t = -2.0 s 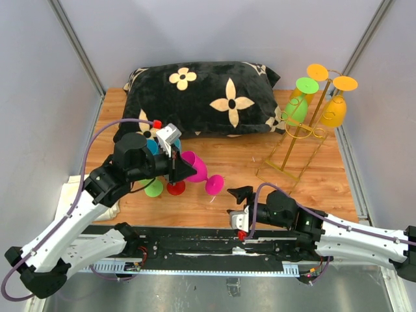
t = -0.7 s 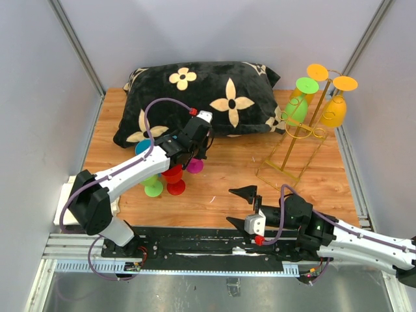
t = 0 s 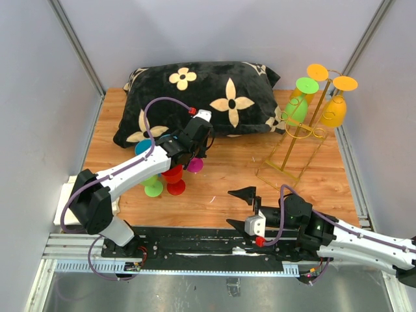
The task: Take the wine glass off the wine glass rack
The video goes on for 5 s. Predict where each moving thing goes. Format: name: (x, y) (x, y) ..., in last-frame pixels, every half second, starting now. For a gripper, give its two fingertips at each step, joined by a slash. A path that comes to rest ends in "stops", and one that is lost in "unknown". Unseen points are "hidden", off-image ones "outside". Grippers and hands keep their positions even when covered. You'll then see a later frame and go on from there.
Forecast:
robot's left gripper: (199, 147)/(202, 148) (195, 141)/(206, 144) (177, 140)/(198, 144) (164, 142)/(187, 145) (159, 146)/(183, 148) (159, 147)/(182, 149) stops
robot's right gripper: (226, 219)/(227, 193) (227, 220)/(228, 193) (224, 210)/(231, 181) (227, 150)/(251, 125) (263, 109)/(291, 94) (313, 96)/(346, 95) (344, 94)/(371, 106) (349, 88)/(363, 101) (354, 80)/(365, 91) (353, 83)/(358, 88) (356, 83)/(357, 84)

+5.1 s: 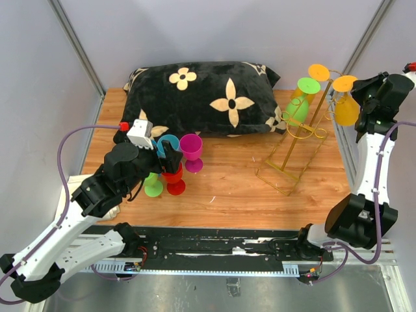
yellow wine glass: (346, 102) (350, 102) (354, 101) (359, 101) (368, 105) (358, 131) (331, 165) (294, 170) (273, 177) (255, 186) (230, 180)
robot's left gripper: (157, 148)/(181, 152) (157, 148)/(180, 152) (156, 148)/(180, 152) (158, 149)/(181, 152) (158, 148)/(182, 152) (159, 148)/(182, 152) (167, 148)/(189, 152) (174, 150)/(195, 155) (193, 150)/(210, 158) (208, 154)/(221, 164) (211, 162)/(221, 174)
robot's right gripper: (357, 82)/(358, 83) (360, 80)/(360, 81) (363, 81)/(363, 81) (366, 81)/(367, 81) (374, 85)/(374, 86) (359, 116)/(360, 117) (330, 156)/(330, 157) (292, 157)/(292, 157) (281, 168)/(281, 168) (261, 178)/(261, 177) (227, 178)/(227, 178)

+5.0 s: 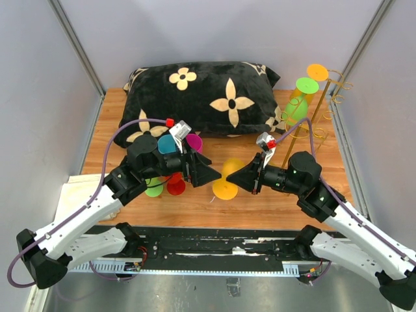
yellow wine glass: (228, 179) (226, 169) (223, 169) (218, 166) (220, 160) (221, 157) (211, 179) (213, 186) (212, 186) (214, 185) (206, 173)
robot's left gripper: (211, 163)/(221, 174) (214, 169)/(221, 177) (219, 174)/(219, 175) (216, 172)/(217, 173) (216, 171)/(216, 171) (207, 161)/(217, 171) (194, 152)/(210, 162) (209, 168)/(218, 180) (211, 177)/(214, 183) (213, 178)/(213, 178) (206, 165)/(206, 165)
robot's right gripper: (227, 177)/(227, 177) (226, 169)/(226, 169) (225, 169)/(225, 168) (223, 181)/(230, 167) (220, 182)/(221, 179) (221, 182)/(221, 182) (219, 211)/(219, 210) (226, 210)/(226, 209) (228, 206)/(228, 205) (232, 201)/(232, 198) (232, 206)/(234, 188)

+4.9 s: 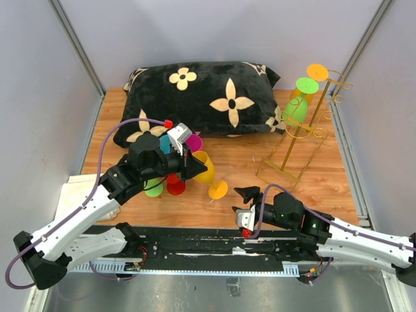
yellow wine glass: (207, 172) (202, 176) (198, 175) (194, 170) stops
robot's left gripper: (207, 168)/(207, 168) (209, 171)/(210, 171) (206, 168)/(207, 168) (206, 166)/(206, 166) (204, 165)/(206, 167) (200, 165)/(208, 168) (195, 156)/(210, 164) (188, 153)/(208, 163) (180, 154)/(201, 162) (167, 153)/(188, 158) (163, 156)/(185, 160)
robot's right gripper: (232, 206)/(233, 189) (234, 211)/(239, 189) (232, 214)/(236, 190) (231, 213)/(236, 188) (232, 210)/(238, 186) (233, 209)/(240, 185) (231, 205)/(242, 176) (231, 147)/(256, 122) (284, 96)/(315, 93) (304, 85)/(324, 92) (307, 81)/(322, 88)

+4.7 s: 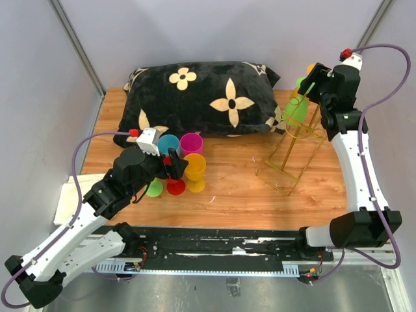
robot's right gripper: (303, 82)/(321, 89) (311, 80)/(324, 87) (314, 80)/(323, 85) (311, 84)/(319, 89) (316, 85)/(318, 87) (317, 87)/(318, 87) (314, 84)/(318, 89) (312, 85)/(314, 88) (313, 85)/(314, 85) (313, 82)/(313, 82) (312, 79)/(313, 80)

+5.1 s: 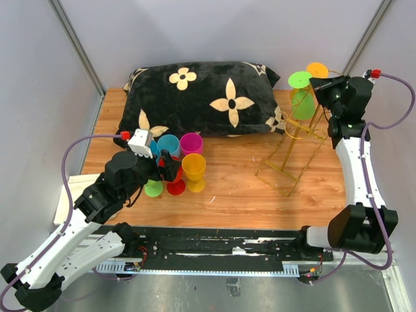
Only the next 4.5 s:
green wine glass: (302, 97) (295, 94) (282, 88) (269, 83) (245, 111) (230, 151) (228, 172) (228, 169) stops
robot's left gripper: (157, 156)/(180, 161) (157, 156)/(180, 161) (158, 157)/(181, 161) (160, 155)/(182, 158) (161, 151)/(183, 152) (179, 146)/(195, 152) (215, 161)/(222, 170) (222, 172)/(222, 172) (223, 173)/(223, 173) (216, 164)/(223, 177)
robot's right gripper: (312, 79)/(312, 80) (307, 77)/(307, 77) (300, 76)/(300, 76) (280, 68)/(280, 69) (250, 94)/(251, 94) (236, 144)/(236, 144) (234, 164)/(234, 163) (235, 164)/(235, 164) (234, 178)/(238, 172) (232, 184)/(233, 183)

